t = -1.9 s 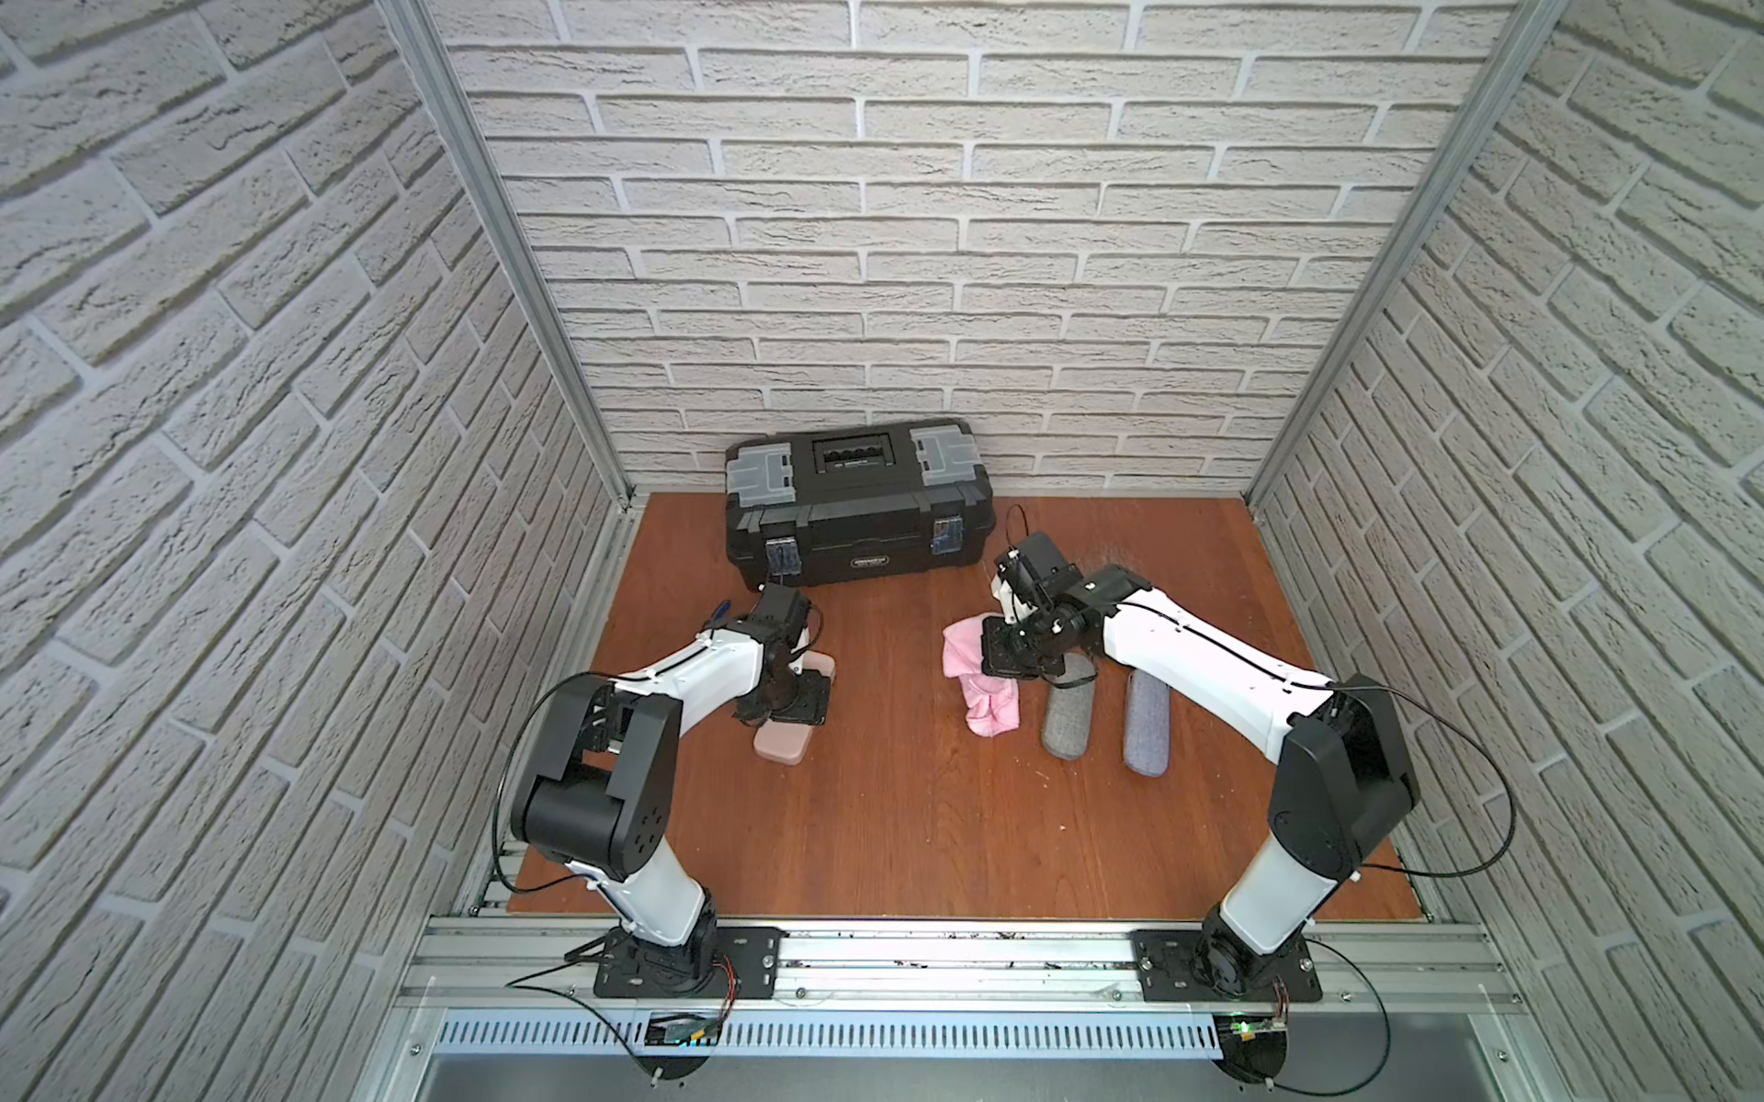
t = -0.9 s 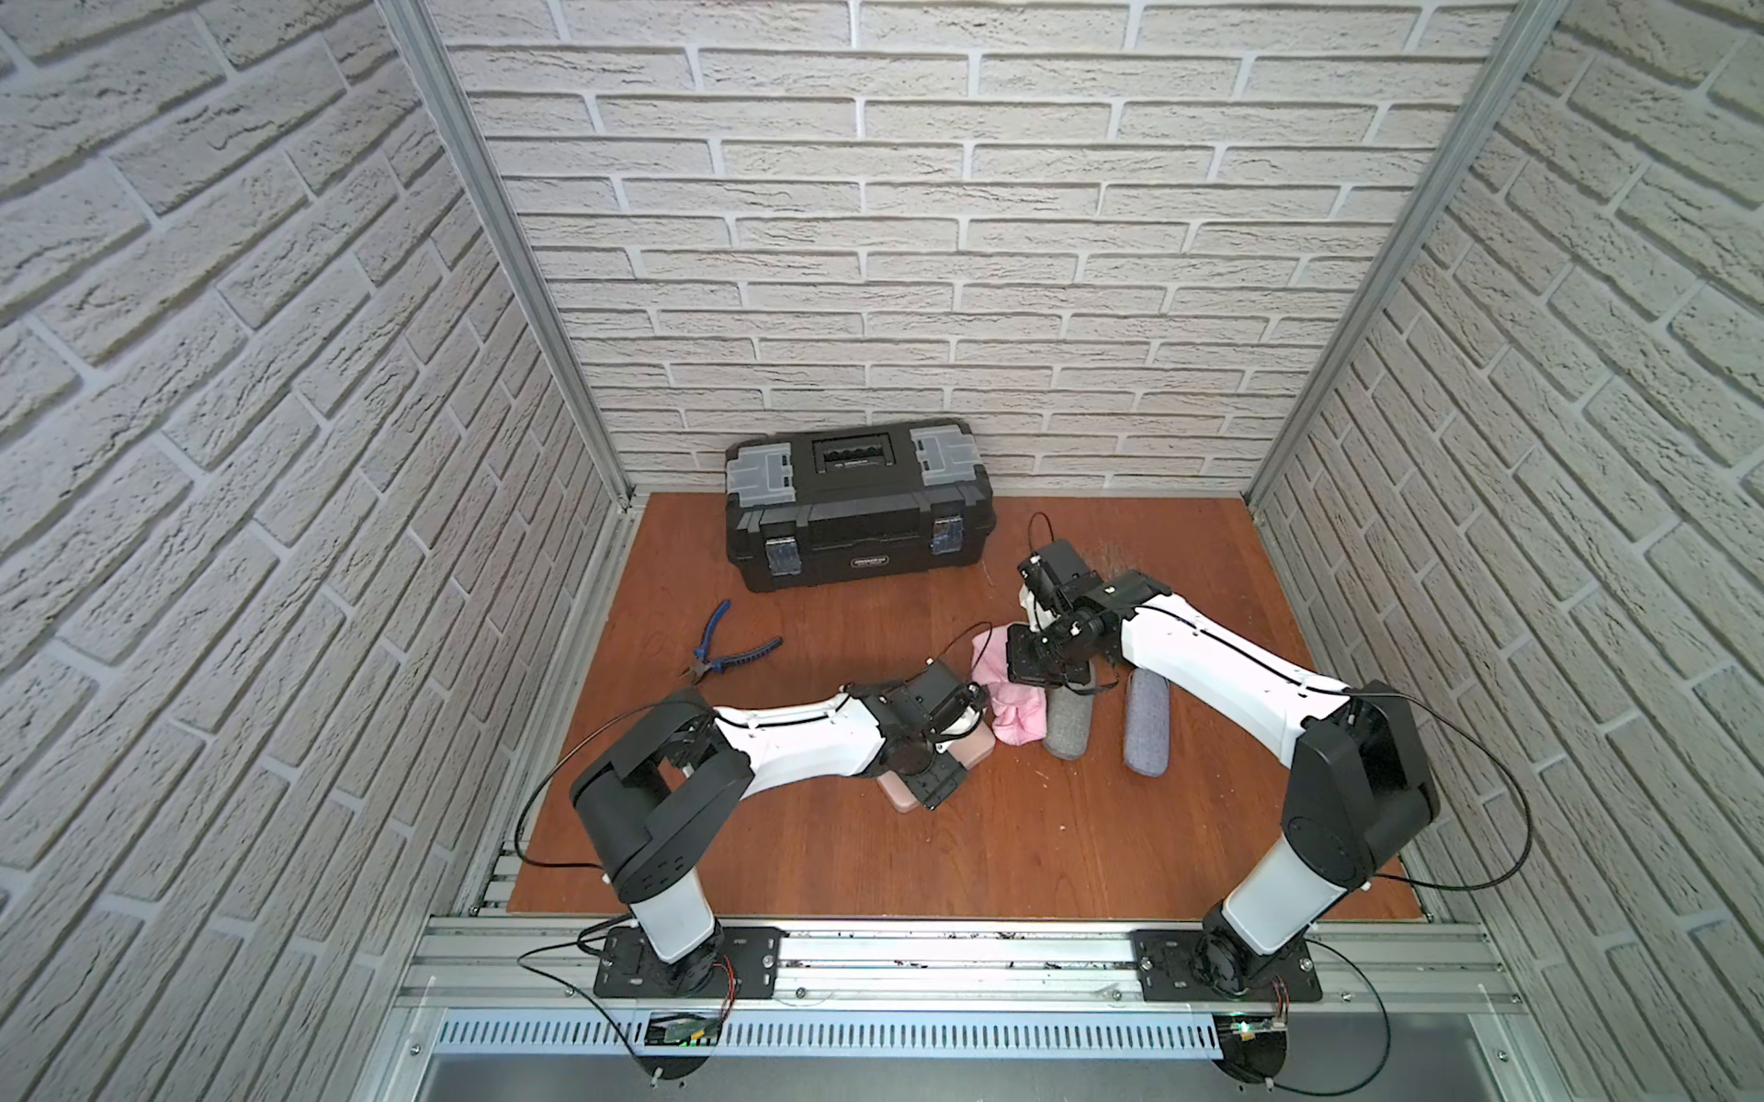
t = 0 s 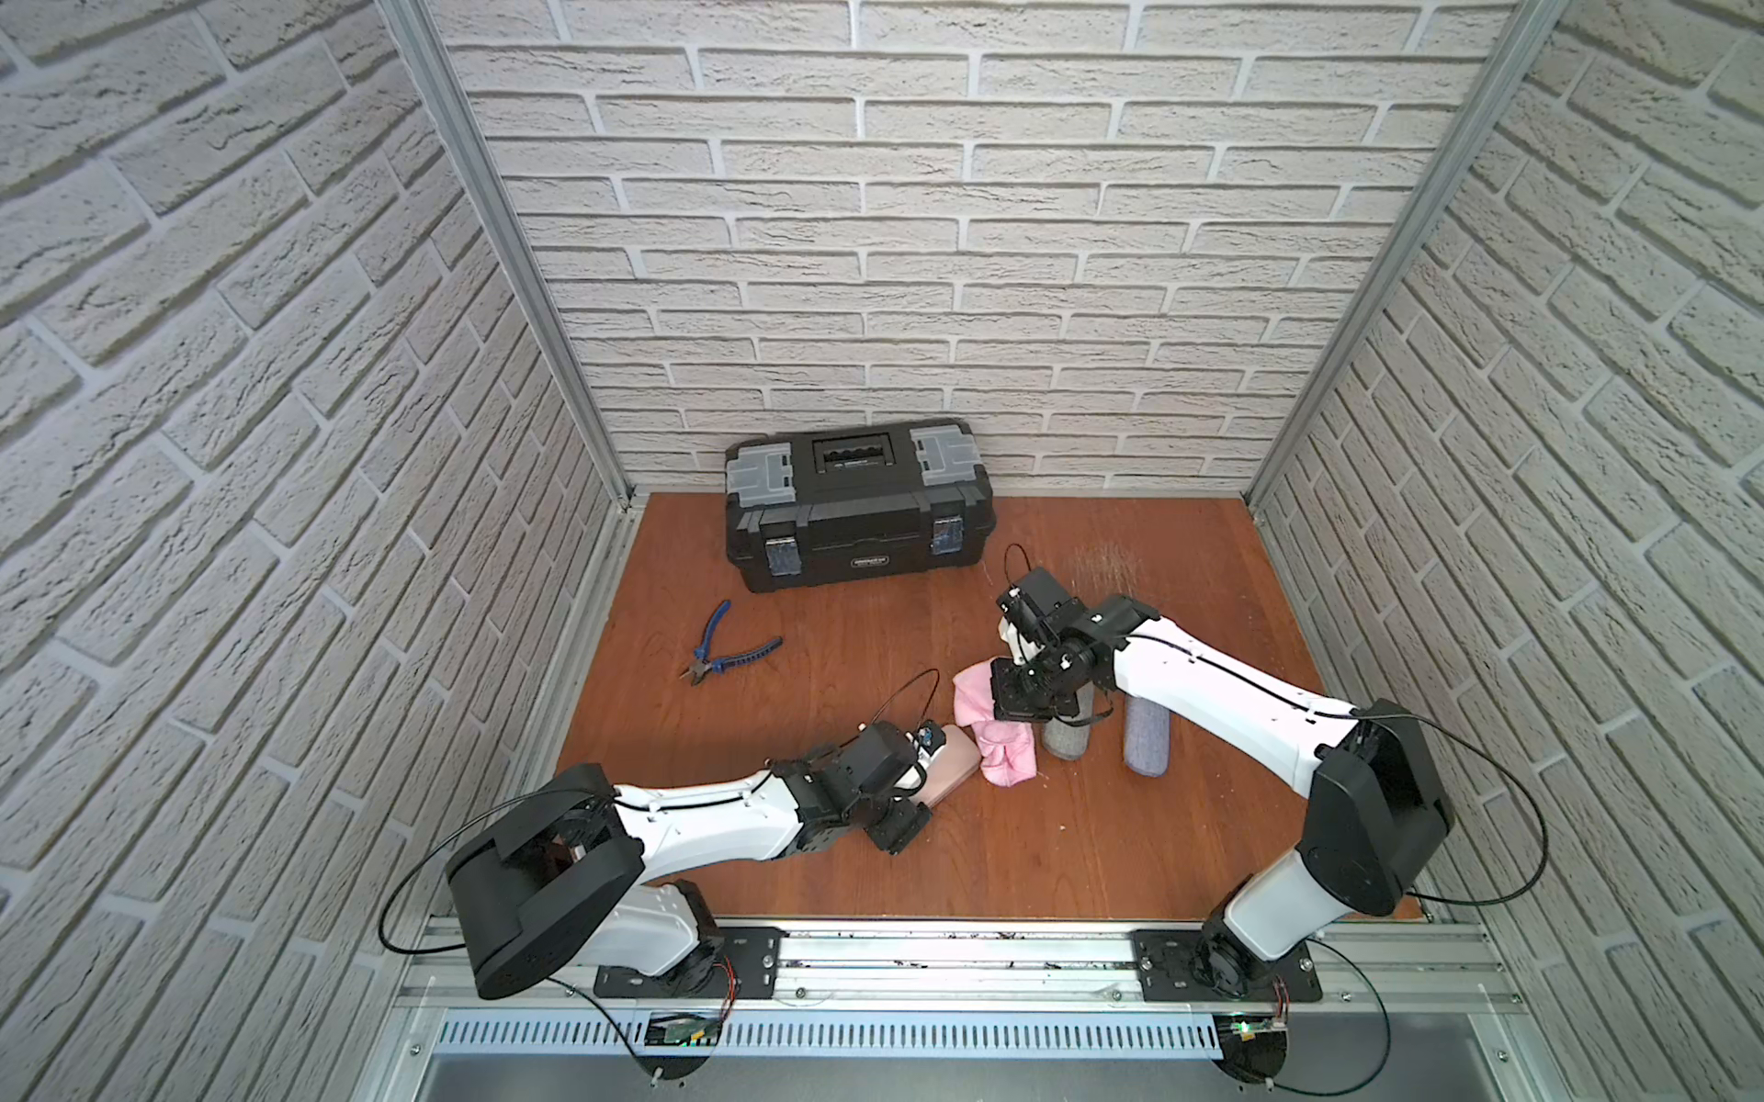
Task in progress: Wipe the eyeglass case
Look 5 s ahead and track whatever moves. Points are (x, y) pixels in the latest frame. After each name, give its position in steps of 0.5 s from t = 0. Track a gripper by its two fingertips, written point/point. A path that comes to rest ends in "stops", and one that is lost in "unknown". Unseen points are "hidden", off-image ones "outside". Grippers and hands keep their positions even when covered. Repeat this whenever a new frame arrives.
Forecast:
pink cloth: (995, 722) (989, 728) (984, 727) (961, 748) (951, 765) (955, 768) (956, 760) (960, 728) (983, 709) (966, 733) (930, 744)
robot's right gripper: (998, 713)/(1002, 714) (992, 719)/(996, 719) (985, 719)/(989, 719) (968, 734)/(972, 734) (968, 743)/(971, 743) (953, 752)/(956, 752) (982, 695)/(985, 695) (1001, 700)/(1004, 700) (958, 752)/(962, 753) (933, 748)/(937, 749) (977, 701)/(981, 701)

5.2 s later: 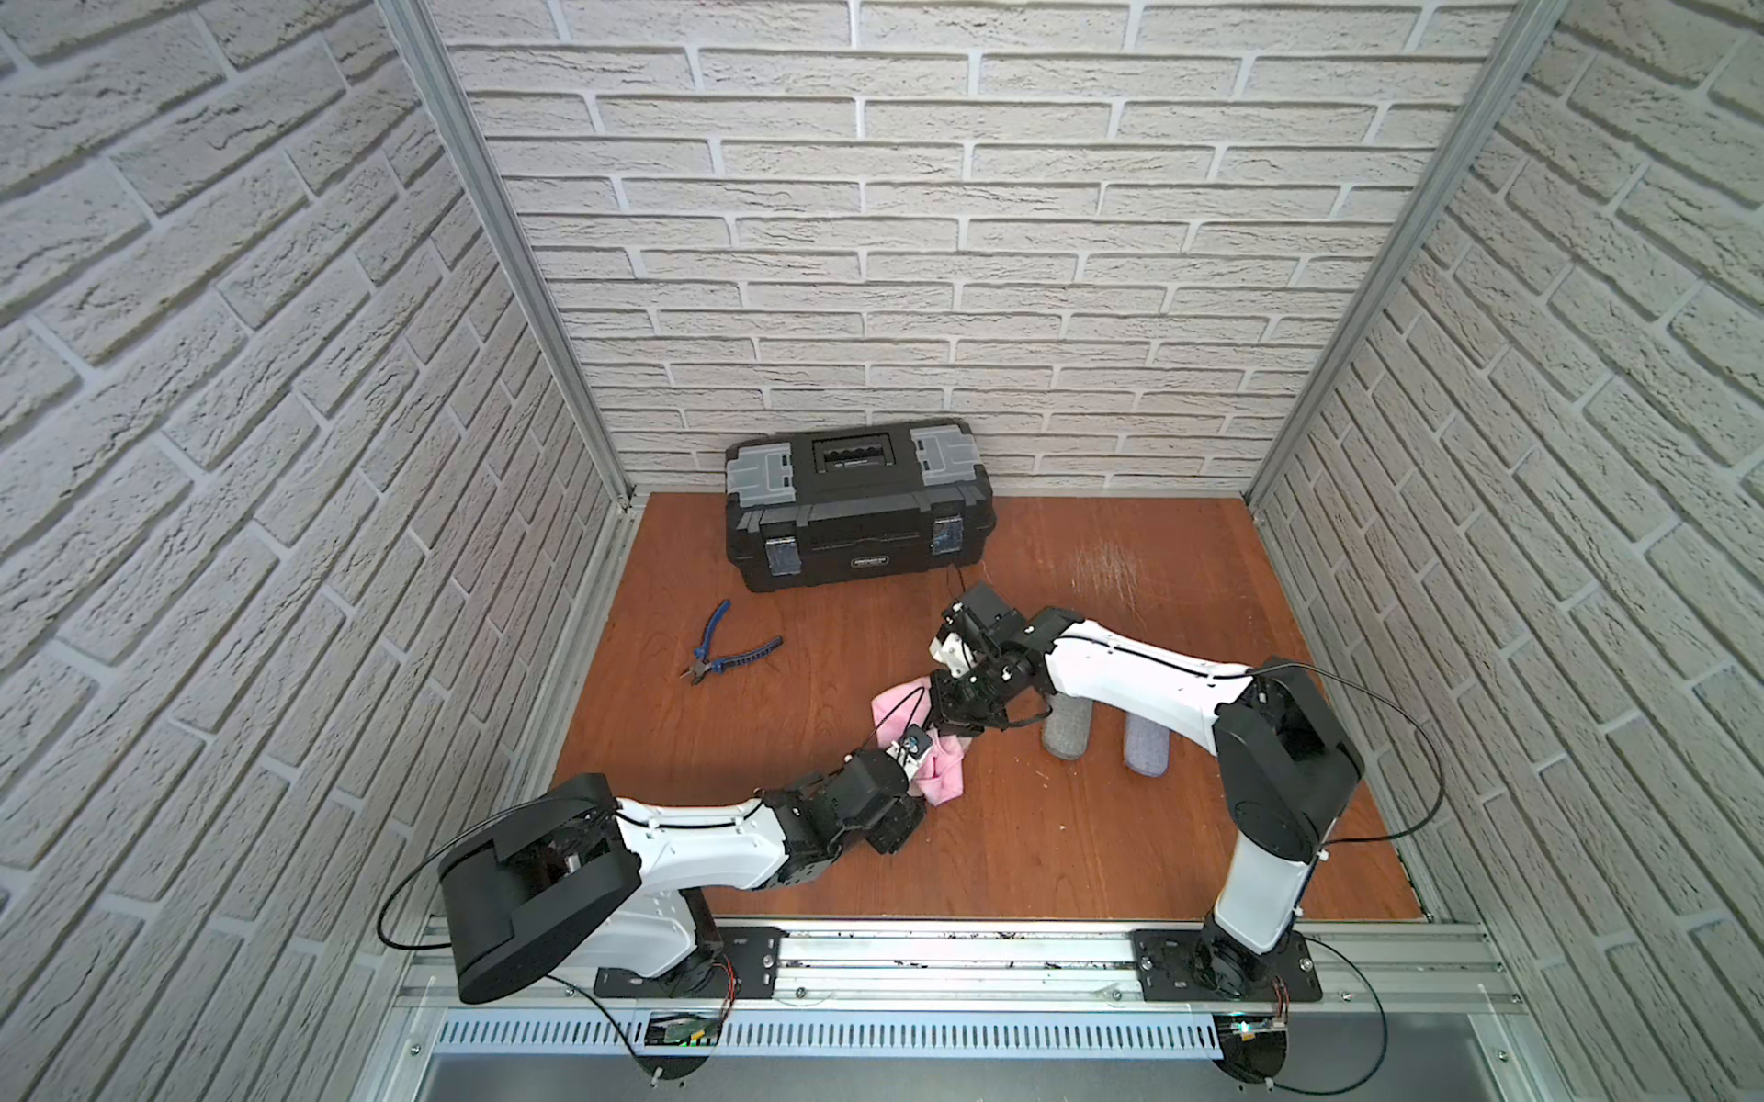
pink eyeglass case: (929, 763) (929, 763) (921, 771) (921, 771) (925, 771) (940, 767) (956, 768) (962, 777) (946, 777) (935, 769) (910, 756)
pink cloth: (921, 741) (984, 711) (956, 733) (954, 763) (963, 722) (977, 693) (966, 696) (919, 735) (897, 745) (950, 711) (954, 710)
robot's left gripper: (882, 766)/(920, 800) (884, 768)/(922, 802) (886, 774)/(923, 804) (886, 774)/(925, 803) (886, 774)/(924, 806) (895, 768)/(931, 805) (925, 767)/(951, 806) (925, 771)/(949, 809) (903, 766)/(928, 803) (885, 772)/(918, 810) (878, 772)/(916, 808)
robot's right gripper: (927, 731)/(931, 732) (989, 708)/(992, 708) (962, 730)/(965, 731) (946, 753)/(950, 754) (994, 703)/(997, 702) (963, 741)/(966, 742) (935, 674)/(938, 673) (960, 727)/(963, 727) (910, 711)/(913, 711) (994, 695)/(998, 695) (951, 712)/(954, 710)

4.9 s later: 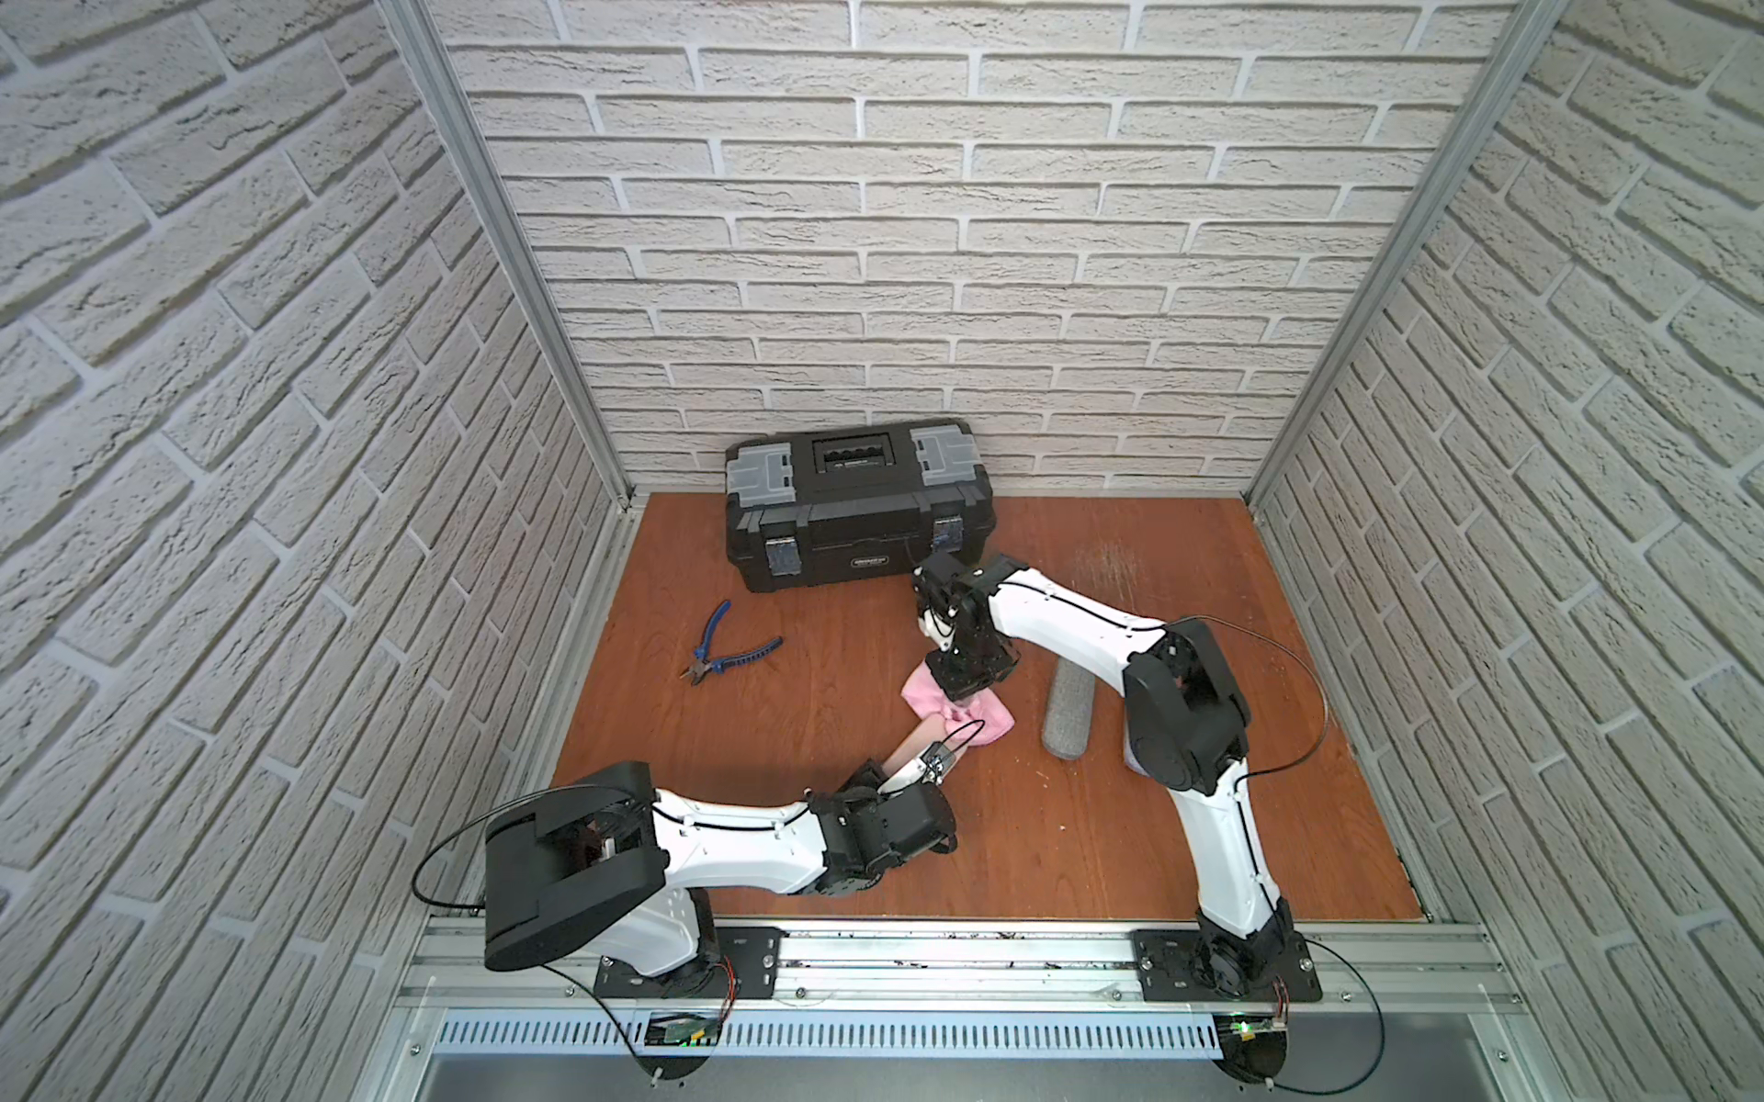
pink eyeglass case: (910, 755) (915, 757) (917, 752) (917, 747) (922, 747) (924, 749) (924, 754) (919, 759) (925, 762) (949, 772) (954, 774)
pink cloth: (954, 705) (965, 741) (968, 785) (958, 770) (970, 750) (972, 769) (976, 721) (957, 692) (992, 702) (972, 700) (984, 716)
robot's left gripper: (877, 772)/(915, 808) (874, 778)/(917, 806) (881, 768)/(925, 787) (888, 765)/(931, 784) (892, 766)/(934, 784) (889, 771)/(939, 787) (899, 787)/(952, 801) (910, 774)/(962, 789) (831, 723)/(885, 716) (881, 771)/(931, 771) (880, 747)/(935, 775)
robot's right gripper: (957, 696)/(960, 694) (968, 733)/(971, 731) (951, 773)/(954, 773) (954, 783)/(957, 783) (963, 719)/(967, 719) (992, 753)/(996, 753) (953, 700)/(957, 700) (925, 689)/(928, 689) (1017, 750)/(1021, 750) (968, 704)/(972, 704) (986, 711)/(990, 711)

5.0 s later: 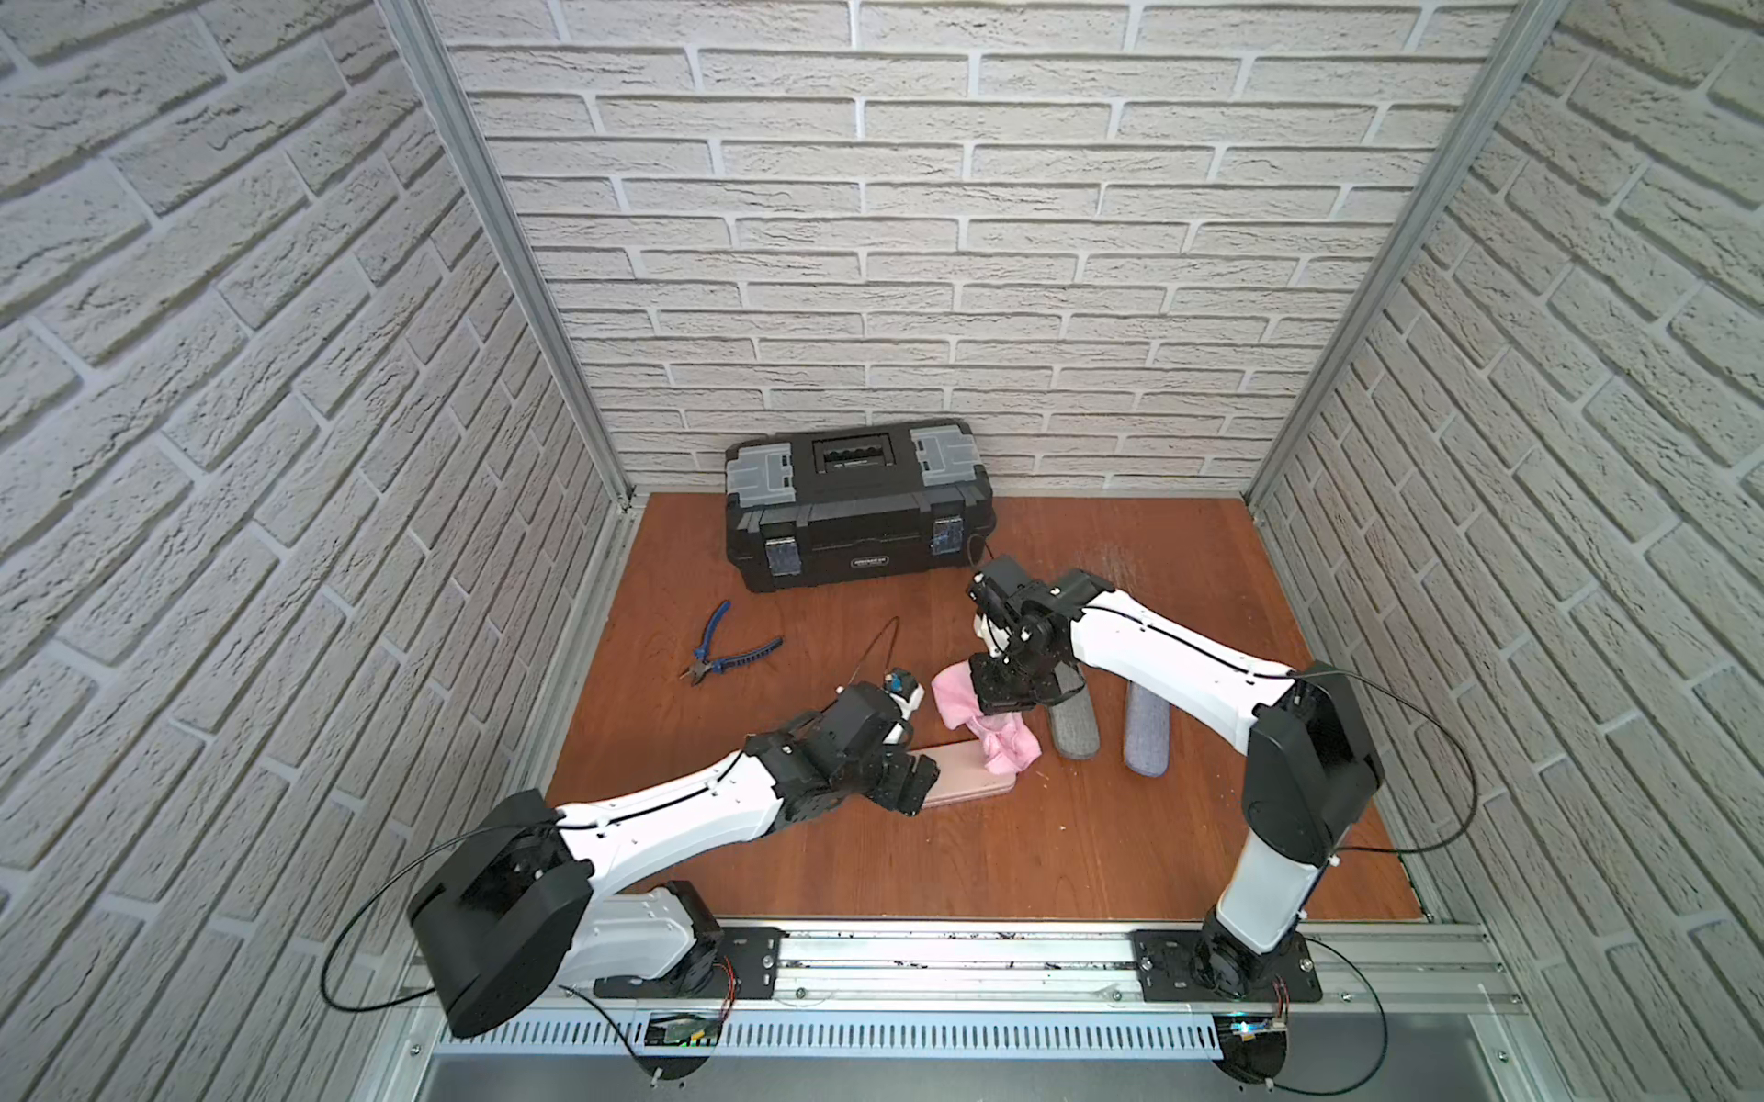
pink cloth: (984, 716) (978, 777) (981, 774) (975, 774) (1002, 741) (972, 757) (949, 761) (959, 756) (930, 759) (901, 763) (941, 731)
robot's left gripper: (880, 747)/(935, 775) (905, 744)/(949, 786) (909, 748)/(956, 790) (905, 779)/(948, 823) (909, 788)/(944, 824) (908, 794)/(943, 831) (906, 798)/(942, 838) (902, 800)/(938, 839) (902, 799)/(936, 841) (905, 795)/(937, 837) (887, 785)/(920, 825)
robot's right gripper: (986, 711)/(990, 711) (966, 767)/(969, 768) (968, 767)/(971, 767) (981, 739)/(985, 739) (1013, 726)/(1017, 726) (1008, 728)/(1012, 727) (962, 748)/(965, 748) (963, 775)/(967, 775) (974, 701)/(978, 700) (919, 774)/(922, 774) (922, 732)/(925, 732)

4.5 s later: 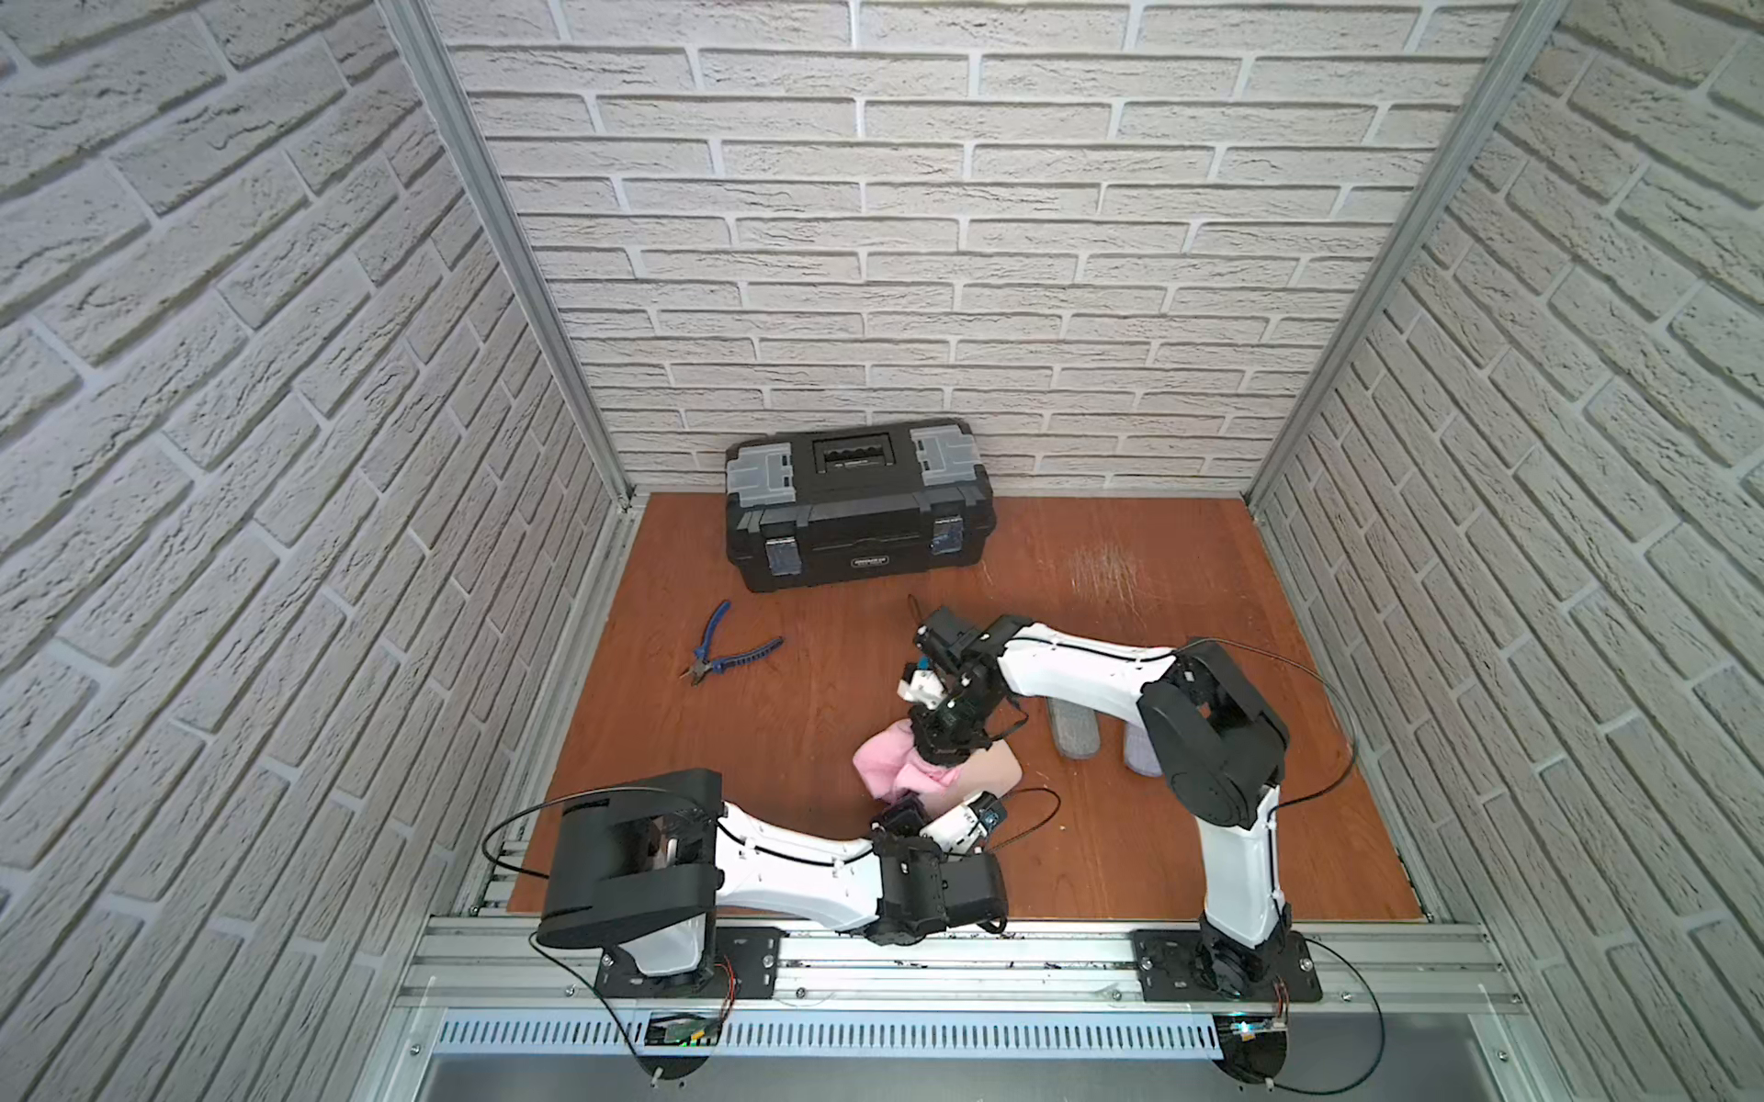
pink eyeglass case: (967, 782) (955, 773) (943, 764) (934, 760) (924, 754) (920, 754) (931, 760) (936, 754) (918, 739) stops
pink cloth: (901, 763) (941, 731) (981, 699) (969, 725) (962, 772) (951, 816) (991, 749) (1006, 746) (957, 789) (945, 813) (970, 723)
robot's left gripper: (905, 795)/(937, 837) (887, 785)/(920, 825) (884, 791)/(919, 830) (875, 792)/(916, 824) (879, 797)/(921, 820) (882, 789)/(925, 805) (900, 800)/(940, 812) (915, 804)/(944, 795) (919, 802)/(942, 783) (903, 799)/(928, 779) (910, 806)/(938, 792)
robot's right gripper: (919, 774)/(922, 774) (922, 732)/(925, 732) (990, 698)/(994, 697) (993, 737)/(996, 736) (977, 751)/(981, 751) (931, 824)/(935, 824) (1020, 739)/(1023, 740) (996, 729)/(1000, 730) (929, 763)/(932, 764) (966, 817)/(969, 816) (957, 691)/(960, 691)

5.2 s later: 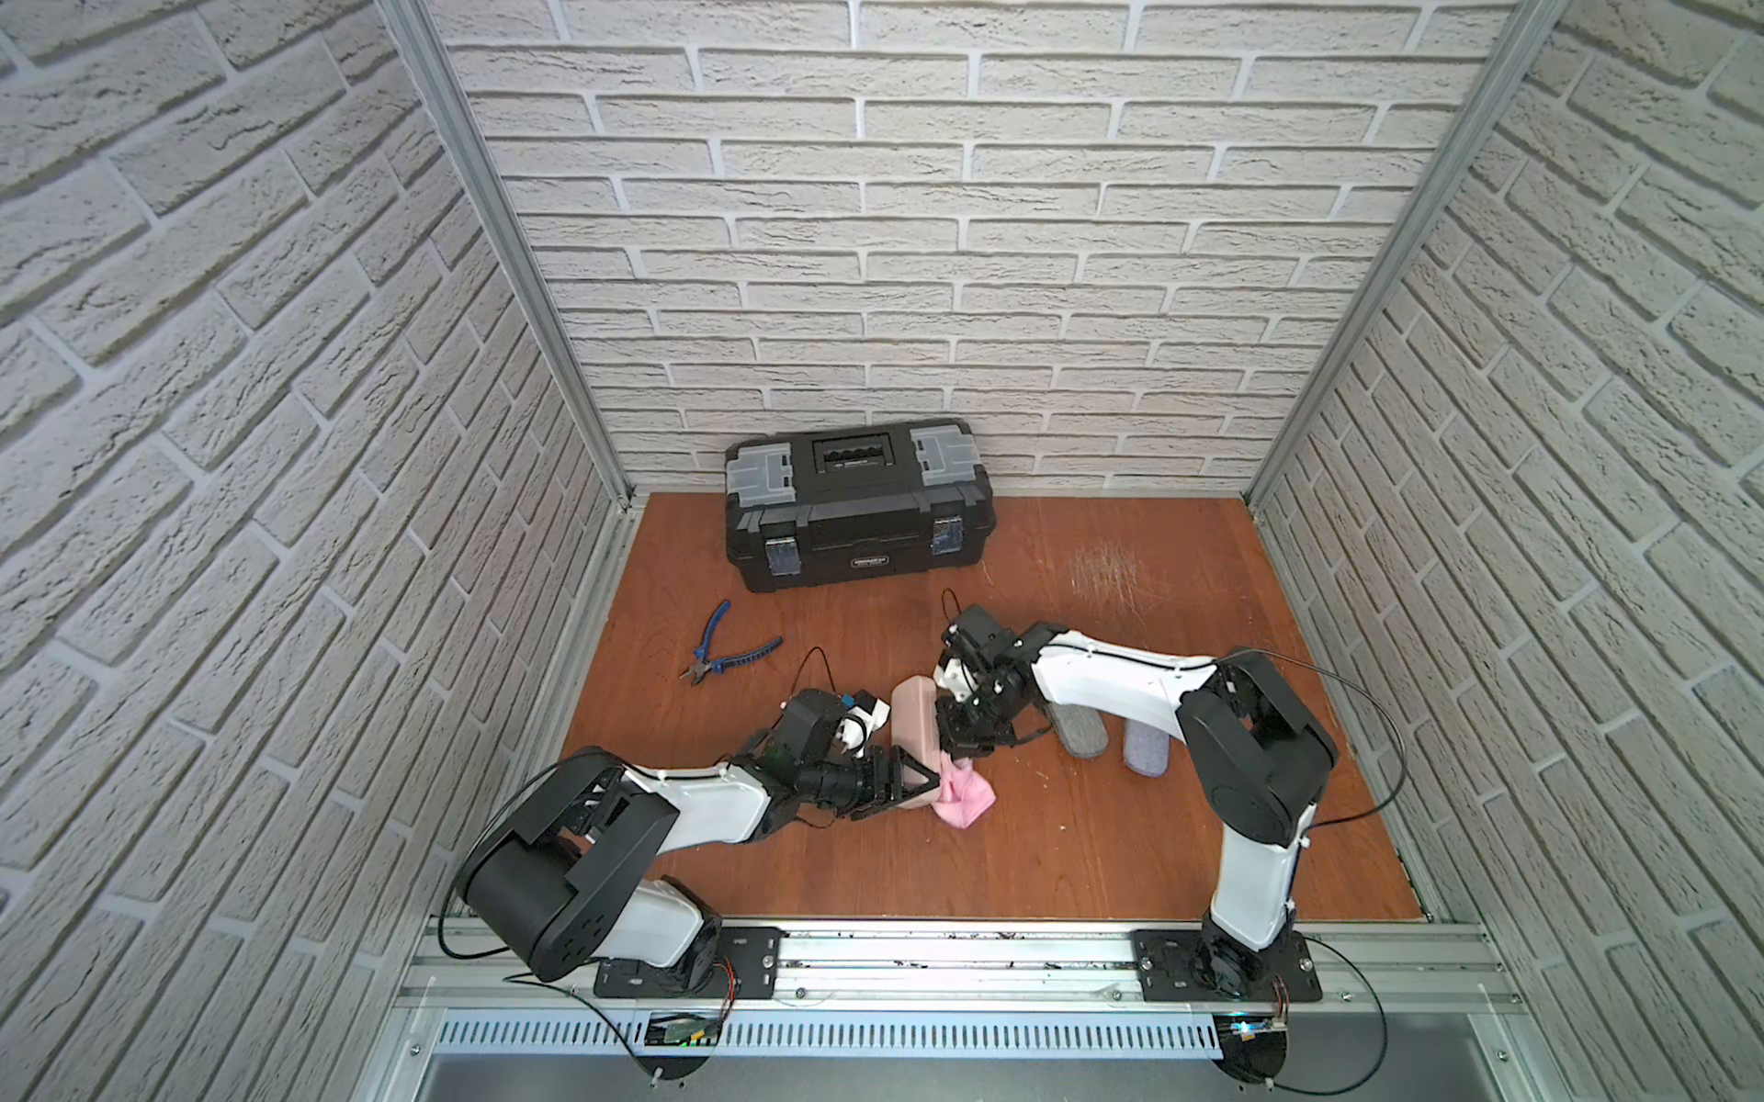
pink eyeglass case: (915, 741) (934, 719) (953, 713) (966, 725) stops
pink cloth: (962, 782) (1022, 710) (1088, 648) (1166, 631) (1204, 656) (1198, 666) (1185, 664) (1160, 662) stops
robot's left gripper: (907, 797)/(935, 784) (883, 771)/(922, 758) (942, 766)/(989, 761) (942, 774)/(997, 769) (946, 752)/(1011, 749) (879, 673)/(949, 678) (823, 669)/(894, 672) (795, 661)/(865, 659) (961, 639)/(1021, 653) (1085, 651)/(1132, 661) (1115, 655)/(1130, 656)
robot's right gripper: (938, 760)/(942, 760) (1001, 733)/(1004, 734) (1086, 622)/(1090, 623) (1181, 603)/(1185, 604) (1191, 636)/(1222, 644) (1185, 600)/(1241, 609) (1164, 646)/(1229, 659) (1127, 652)/(1179, 674) (1103, 678)/(1150, 695) (1123, 634)/(1165, 656) (1125, 615)/(1166, 639)

